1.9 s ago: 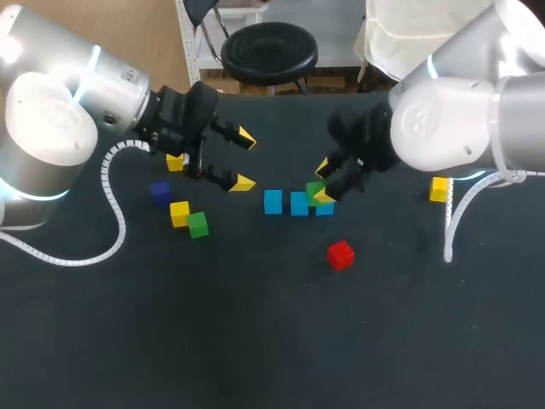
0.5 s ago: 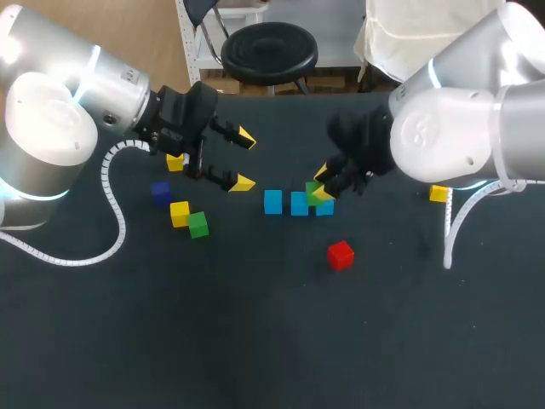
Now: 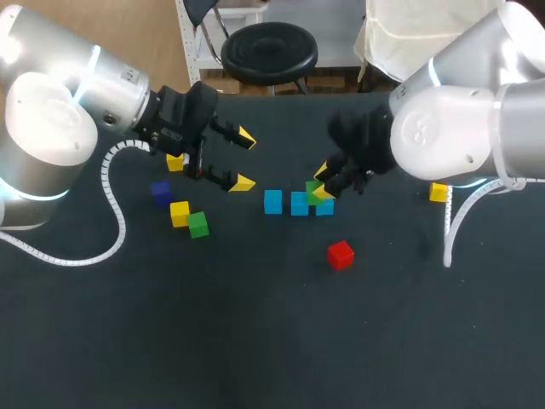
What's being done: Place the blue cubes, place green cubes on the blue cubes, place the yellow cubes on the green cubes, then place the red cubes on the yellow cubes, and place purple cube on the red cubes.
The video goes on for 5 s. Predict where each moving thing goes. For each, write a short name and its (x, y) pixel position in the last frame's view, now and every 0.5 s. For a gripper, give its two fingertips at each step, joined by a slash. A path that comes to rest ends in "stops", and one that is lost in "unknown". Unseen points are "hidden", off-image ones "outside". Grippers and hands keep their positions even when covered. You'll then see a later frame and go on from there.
robot's left gripper: (252, 145)/(251, 183) (252, 145)/(251, 183) (252, 145)/(251, 183) (252, 145)/(251, 183) (252, 145)/(251, 183) (252, 145)/(251, 183) (226, 162)/(228, 201) (197, 198)/(201, 237) (199, 195)/(203, 234) (209, 189)/(210, 228) (199, 195)/(205, 232)
robot's right gripper: (318, 194)/(320, 181) (317, 202)/(320, 166) (341, 197)/(345, 157) (363, 210)/(366, 165) (382, 208)/(376, 164) (383, 203)/(374, 162) stops

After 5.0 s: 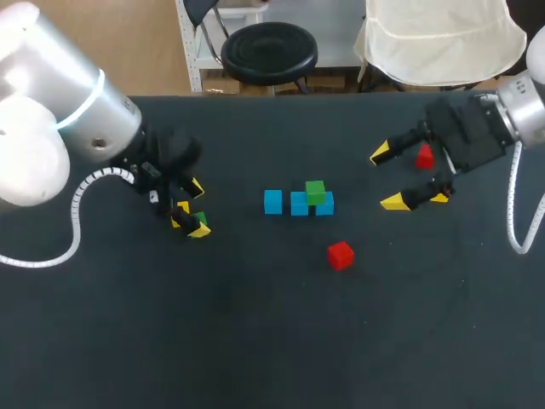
robot's left gripper: (199, 195)/(205, 232) (196, 207)/(203, 246) (201, 213)/(206, 252) (202, 222)/(206, 248) (207, 235)/(208, 236) (194, 202)/(197, 233) (182, 211)/(185, 251) (166, 230)/(171, 266) (182, 233)/(187, 268) (183, 231)/(191, 265) (181, 224)/(190, 259)

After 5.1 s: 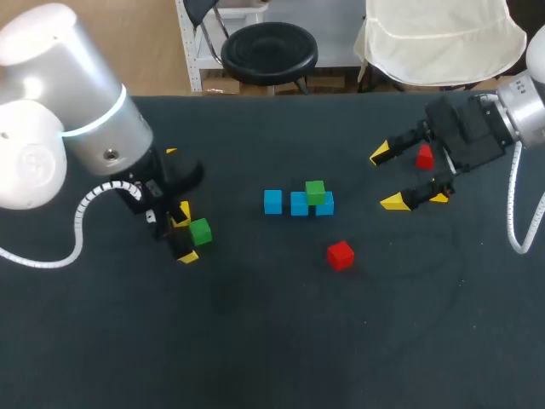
green cube: (200, 232) (201, 233) (202, 234) (202, 234) (208, 239) (217, 247) (226, 254) (235, 254) (241, 255) stops
robot's left gripper: (183, 222)/(191, 258) (191, 223)/(199, 258) (194, 226)/(203, 261) (191, 225)/(201, 249) (194, 230)/(200, 243) (207, 233)/(210, 246) (221, 246)/(223, 260) (236, 248)/(236, 263) (230, 226)/(237, 266) stops

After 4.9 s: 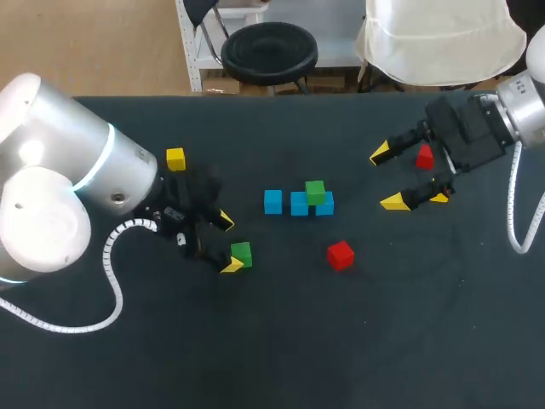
green cube: (241, 255) (241, 255) (242, 250) (242, 250) (241, 247) (239, 234) (237, 221) (237, 210) (240, 206) (244, 203) (258, 193)
robot's left gripper: (230, 228)/(238, 265) (230, 231)/(238, 264) (233, 234)/(238, 258) (233, 225)/(240, 261) (235, 231)/(240, 256) (237, 236)/(239, 249) (233, 212)/(234, 225) (233, 202)/(234, 216) (233, 203)/(234, 216) (241, 195)/(240, 209) (256, 184)/(255, 198)

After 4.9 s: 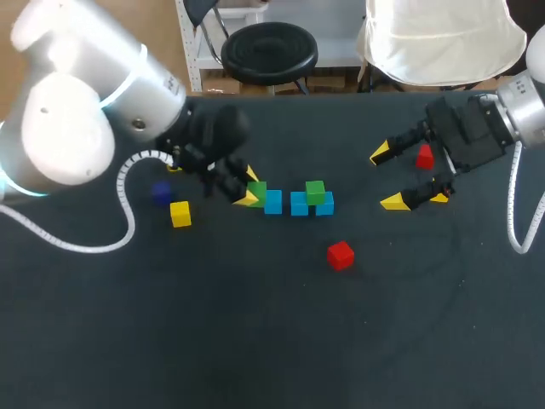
green cube: (256, 194) (267, 187) (267, 186) (271, 187) (274, 188) (279, 189) (284, 191) stops
robot's left gripper: (254, 186)/(253, 200) (264, 178)/(263, 191) (265, 177)/(264, 190) (270, 174)/(268, 186) (272, 180)/(271, 191) (278, 183)/(277, 195) (279, 183)/(278, 195) (286, 184)/(285, 196) (285, 186)/(283, 198) stops

